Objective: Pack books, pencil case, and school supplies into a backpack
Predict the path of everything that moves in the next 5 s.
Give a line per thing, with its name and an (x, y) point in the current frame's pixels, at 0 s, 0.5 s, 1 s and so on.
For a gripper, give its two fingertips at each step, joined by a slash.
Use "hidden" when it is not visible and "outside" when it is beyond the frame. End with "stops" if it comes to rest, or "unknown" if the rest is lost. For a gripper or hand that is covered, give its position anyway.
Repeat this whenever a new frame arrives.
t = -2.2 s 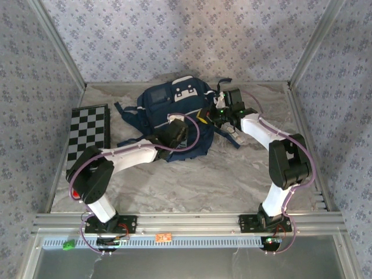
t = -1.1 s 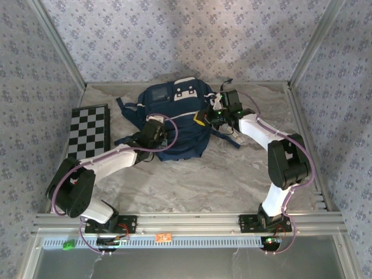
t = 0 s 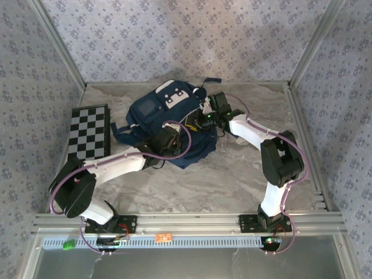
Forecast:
clear plastic pencil case: (234, 133) (234, 133) (234, 133) (234, 133) (234, 133) (234, 133) (234, 133) (237, 133) (239, 137) stops
left gripper: (177, 145)/(179, 146) (155, 143)/(157, 144) (146, 139)/(148, 140) (141, 137)/(143, 139) (142, 134)/(146, 144) (168, 141)/(171, 151) (173, 140)/(176, 149) stops
right gripper: (190, 123)/(189, 125) (188, 123)/(187, 125) (187, 124)/(186, 126) (191, 120)/(194, 127) (216, 120)/(221, 130) (229, 135)/(248, 142) (231, 136)/(253, 138) (233, 138)/(250, 139) (232, 144)/(248, 145) stops

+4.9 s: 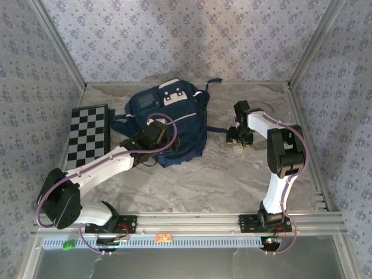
navy blue backpack: (167, 121) (167, 121) (167, 121) (167, 121) (167, 121) (173, 125) (181, 129) stops
clear plastic pencil case: (238, 139) (237, 139) (239, 142) (242, 144) (239, 143) (227, 135) (213, 128) (205, 125) (202, 124) (200, 122) (198, 121)
left gripper: (172, 139)/(175, 149) (171, 139)/(174, 148) (173, 134)/(177, 141) (175, 129)/(180, 133) (174, 125)/(178, 127) (177, 123)/(178, 124) (188, 122)/(190, 123) (190, 120)/(191, 122) (188, 119)/(190, 120) (187, 118)/(189, 119) (181, 117)/(184, 120)
right gripper: (230, 142)/(246, 144) (231, 143)/(244, 144) (233, 145)/(246, 146) (235, 148)/(248, 148) (233, 148)/(245, 149) (221, 140)/(233, 142) (208, 128)/(219, 132) (200, 126)/(211, 131) (197, 127)/(208, 132) (195, 127)/(205, 133) (195, 131)/(205, 137)

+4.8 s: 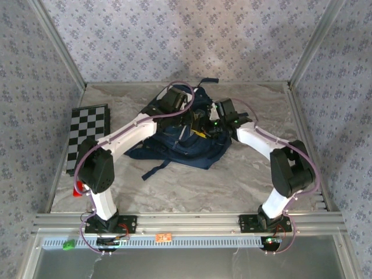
navy blue backpack: (182, 128) (182, 128) (183, 128) (185, 126) (189, 125) (193, 124) (194, 124) (194, 124) (194, 124) (193, 125) (189, 124)
left gripper: (186, 117)/(188, 119) (174, 117)/(178, 123) (166, 119)/(171, 128) (171, 128)/(174, 132) (178, 135)/(179, 136) (183, 134)/(185, 135) (185, 133)/(186, 135) (185, 133)/(187, 134) (184, 132)/(185, 133) (180, 130)/(182, 131) (173, 122)/(175, 123)
right gripper: (193, 128)/(203, 134) (197, 136)/(208, 141) (202, 141)/(211, 146) (205, 133)/(212, 138) (210, 124)/(216, 130) (199, 144)/(207, 150) (195, 148)/(201, 152) (194, 148)/(197, 149) (196, 148)/(198, 149) (202, 150)/(205, 151) (197, 150)/(199, 151)

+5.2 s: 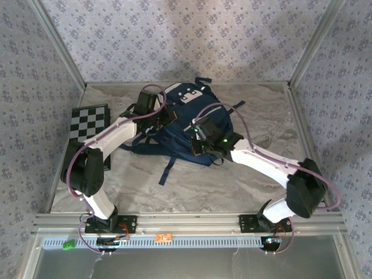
navy blue backpack: (188, 124) (186, 121) (186, 121) (186, 121) (186, 121) (185, 120) (184, 120) (186, 122) (194, 125) (199, 128) (199, 128)
left gripper: (171, 119)/(173, 120) (167, 119)/(169, 124) (176, 128)/(175, 135) (176, 129)/(177, 132) (175, 129)/(177, 131) (175, 129)/(176, 131) (173, 129)/(174, 131) (164, 123)/(165, 125) (159, 116)/(158, 122) (168, 123)/(165, 133) (175, 134)/(174, 139)
right gripper: (195, 151)/(198, 152) (191, 148)/(194, 150) (192, 148)/(194, 149) (197, 144)/(199, 146) (197, 143)/(200, 145) (195, 144)/(198, 145) (196, 143)/(198, 145) (201, 146)/(204, 147) (192, 154)/(195, 155) (187, 156)/(189, 157) (187, 156)/(190, 157)

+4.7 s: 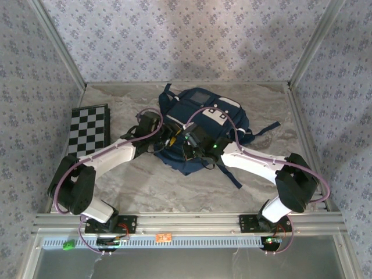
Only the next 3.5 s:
left gripper: (176, 131)/(173, 141) (174, 135)/(175, 138) (170, 131)/(171, 133) (171, 129)/(173, 131) (131, 136)/(146, 136) (99, 141)/(124, 140) (102, 142)/(126, 141) (104, 142)/(127, 142)
right gripper: (187, 156)/(189, 157) (188, 156)/(190, 157) (207, 154)/(209, 155) (210, 148)/(214, 150) (235, 140)/(252, 144) (254, 135)/(282, 141) (250, 138)/(277, 143) (246, 140)/(273, 145)

